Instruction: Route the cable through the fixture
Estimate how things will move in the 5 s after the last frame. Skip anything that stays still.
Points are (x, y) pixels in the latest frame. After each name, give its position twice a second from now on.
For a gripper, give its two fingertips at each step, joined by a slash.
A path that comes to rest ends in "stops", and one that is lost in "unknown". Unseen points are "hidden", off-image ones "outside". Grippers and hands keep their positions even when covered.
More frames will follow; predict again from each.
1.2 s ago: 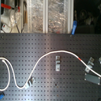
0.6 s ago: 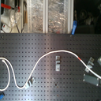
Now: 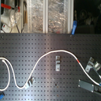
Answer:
white cable with red band: (39, 70) (39, 70) (39, 70) (38, 69) (38, 68) (38, 66) (37, 65) (37, 64) (37, 63) (36, 62) (35, 61)
robot's right gripper: (99, 54)/(99, 53) (93, 57)/(93, 55) (87, 57)/(87, 56) (86, 56)/(86, 54) (85, 52)/(85, 50) (83, 54)/(83, 53) (83, 48)/(83, 47) (82, 45)/(82, 44) (80, 42)/(80, 41) (77, 40)/(77, 39) (71, 41)/(71, 40)

